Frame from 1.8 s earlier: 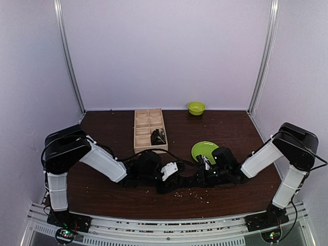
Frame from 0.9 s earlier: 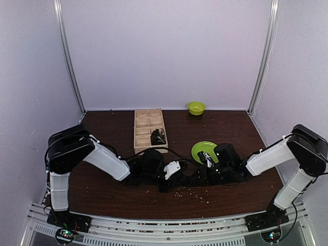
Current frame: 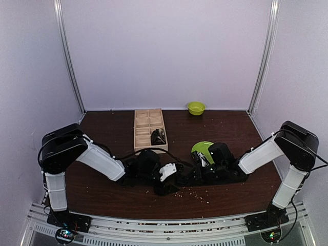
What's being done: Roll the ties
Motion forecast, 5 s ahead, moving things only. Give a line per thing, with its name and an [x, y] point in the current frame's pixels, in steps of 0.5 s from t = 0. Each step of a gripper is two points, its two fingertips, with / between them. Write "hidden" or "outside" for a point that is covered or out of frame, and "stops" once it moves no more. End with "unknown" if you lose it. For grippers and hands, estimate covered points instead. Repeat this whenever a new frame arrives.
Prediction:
left gripper: [179, 190]/[181, 176] [178, 190]/[179, 176] [177, 185]/[178, 178] [176, 186]/[177, 178] [178, 185]/[179, 178] [179, 185]/[180, 177] [178, 184]/[179, 176] [177, 183]/[178, 176] [177, 183]/[178, 175] [174, 186]/[175, 173] [176, 186]/[174, 173]

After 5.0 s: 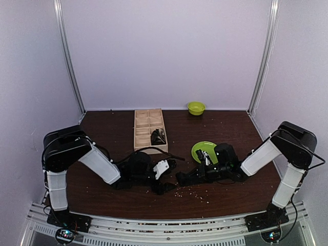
left gripper: [176, 187]/[174, 173] [184, 187]/[182, 173] [188, 186]/[185, 176] [186, 185]/[186, 176] [183, 184]/[183, 177] [178, 179]/[175, 174] [174, 174]/[167, 170] [175, 178]/[169, 176] [186, 188]/[183, 175] [187, 185]/[186, 176] [183, 185]/[184, 177]

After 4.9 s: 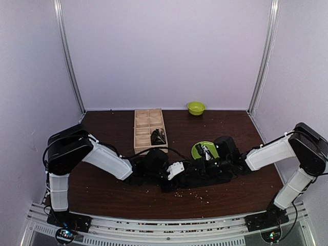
left gripper: [183, 185]/[184, 177] [183, 185]/[184, 177] [185, 187]/[183, 175] [188, 186]/[186, 175] [188, 185]/[188, 177] [187, 186]/[187, 177] [186, 188]/[186, 176] [188, 188]/[187, 174] [192, 186]/[190, 174] stops
right gripper: [186, 176]/[184, 172] [183, 180]/[182, 176] [187, 181]/[186, 177] [189, 181]/[188, 178] [190, 178]/[189, 174] [190, 178]/[189, 174] [191, 181]/[190, 177] [192, 181]/[191, 178] [192, 181]/[191, 177] [193, 181]/[192, 177] [196, 177]/[194, 173]

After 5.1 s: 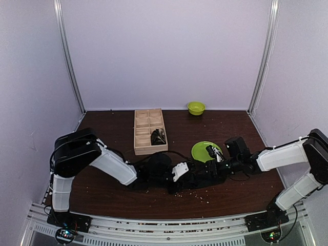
left gripper: [190, 185]/[191, 177] [190, 185]/[191, 177] [189, 189]/[189, 174] [193, 190]/[191, 175] [196, 187]/[195, 174] [194, 185]/[194, 176] [194, 184]/[195, 176] [194, 188]/[195, 174] [197, 186]/[196, 174] stops
right gripper: [197, 175]/[195, 171] [194, 180]/[193, 177] [195, 181]/[194, 177] [198, 181]/[197, 178] [198, 179]/[197, 175] [199, 175]/[197, 171] [196, 179]/[195, 175] [196, 179]/[195, 175] [198, 179]/[197, 176] [202, 179]/[201, 175] [199, 180]/[198, 176]

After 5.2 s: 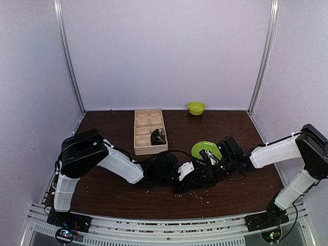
right gripper: [198, 181]/[196, 177] [197, 180]/[196, 176] [200, 180]/[199, 176] [203, 179]/[202, 176] [206, 179]/[205, 175] [203, 180]/[202, 177] [201, 181]/[200, 177] [199, 181]/[198, 177] [197, 178]/[196, 174] stops

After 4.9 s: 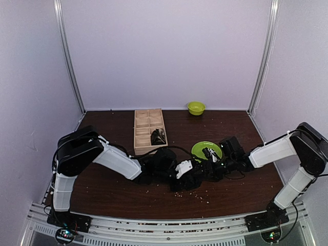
black tie: [192, 181] [191, 181] [190, 181] [190, 182] [189, 182] [189, 182] [190, 181] [192, 175] [189, 144] [177, 132] [164, 122]
left gripper: [192, 186]/[193, 176] [192, 186]/[193, 176] [192, 186]/[193, 176] [192, 186]/[193, 176] [190, 188]/[192, 175] [186, 191]/[188, 175] [190, 189]/[190, 175] [178, 184]/[173, 172] [160, 169]/[153, 168] [152, 151]/[140, 144] [152, 137]/[149, 130]
right gripper: [196, 178]/[195, 174] [193, 177]/[192, 174] [191, 177]/[190, 174] [191, 178]/[190, 174] [190, 177]/[189, 174] [191, 177]/[190, 174] [192, 176]/[190, 173] [194, 171]/[193, 168] [193, 143]/[192, 139] [181, 131]/[181, 127] [169, 121]/[169, 118]

